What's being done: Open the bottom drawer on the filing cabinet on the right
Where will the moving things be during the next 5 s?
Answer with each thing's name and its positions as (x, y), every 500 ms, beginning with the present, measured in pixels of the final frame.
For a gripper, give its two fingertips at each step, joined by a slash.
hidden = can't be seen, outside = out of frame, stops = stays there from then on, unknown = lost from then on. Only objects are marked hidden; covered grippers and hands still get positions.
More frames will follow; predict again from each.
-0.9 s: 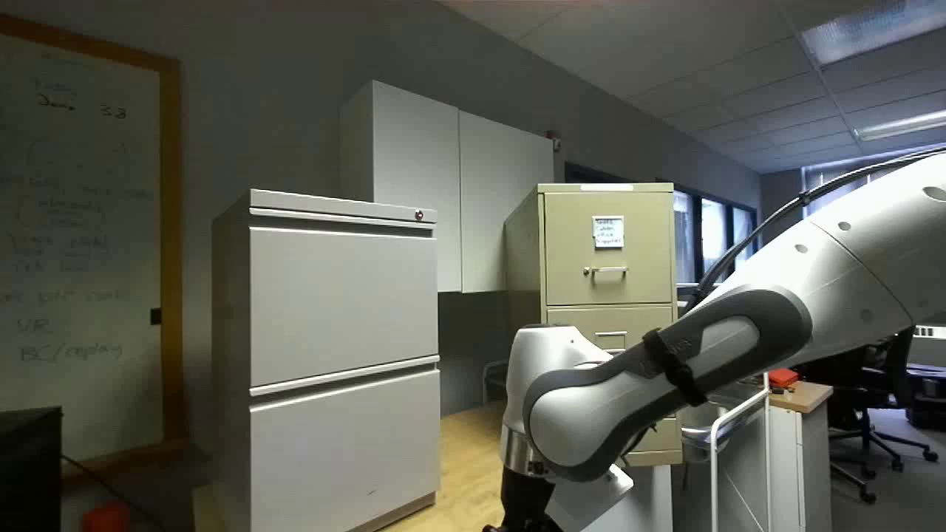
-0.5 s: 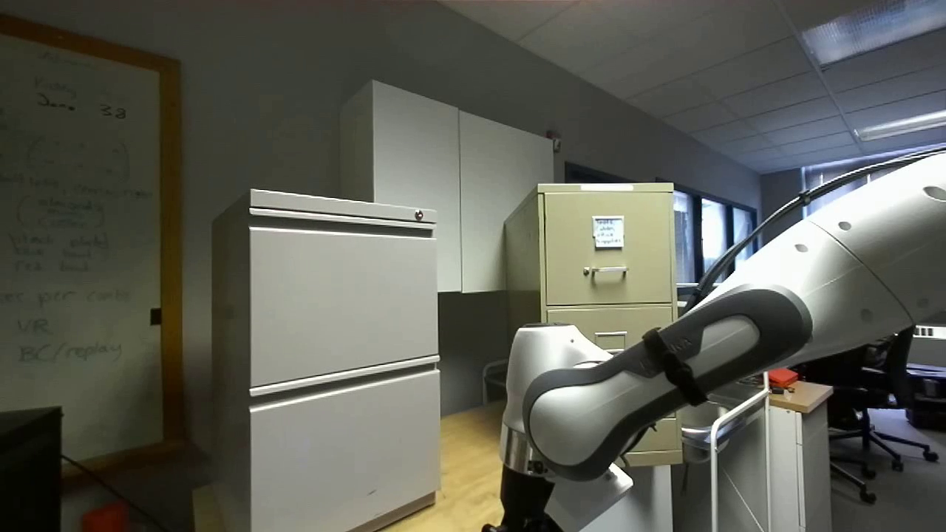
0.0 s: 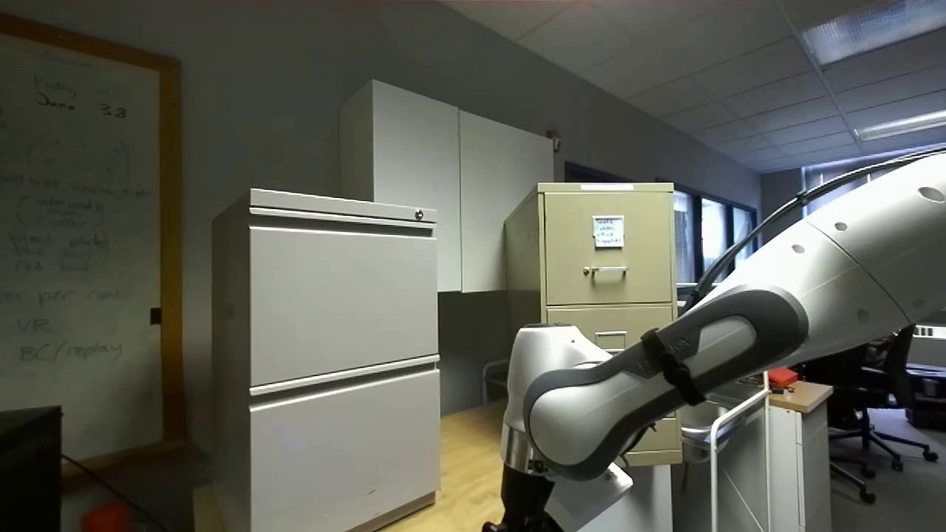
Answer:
gripper: outside (537, 514)/(496, 525) (574, 460)/(535, 450) (621, 442)/(584, 423) (621, 447)/(583, 427) (627, 415)/(593, 394) (643, 385)/(613, 359) (639, 373)/(613, 346) (634, 404)/(609, 377) (636, 410)/(618, 392) (626, 396)/(621, 392)

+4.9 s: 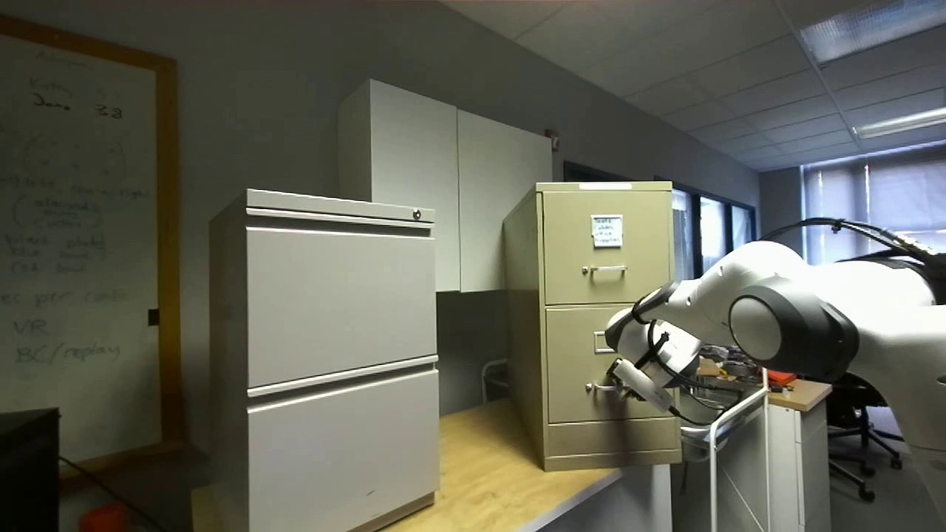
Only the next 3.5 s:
beige filing cabinet drawer: (610, 365) (612, 367) (618, 371) (624, 377) (631, 383) (639, 388) (644, 391) (649, 393)
gripper: (627, 397)/(620, 392) (628, 397)/(624, 393) (636, 403)/(632, 400) (647, 412)/(643, 409) (658, 423)/(654, 419) (664, 430)/(660, 426) (681, 452)/(657, 429) (704, 461)/(665, 426)

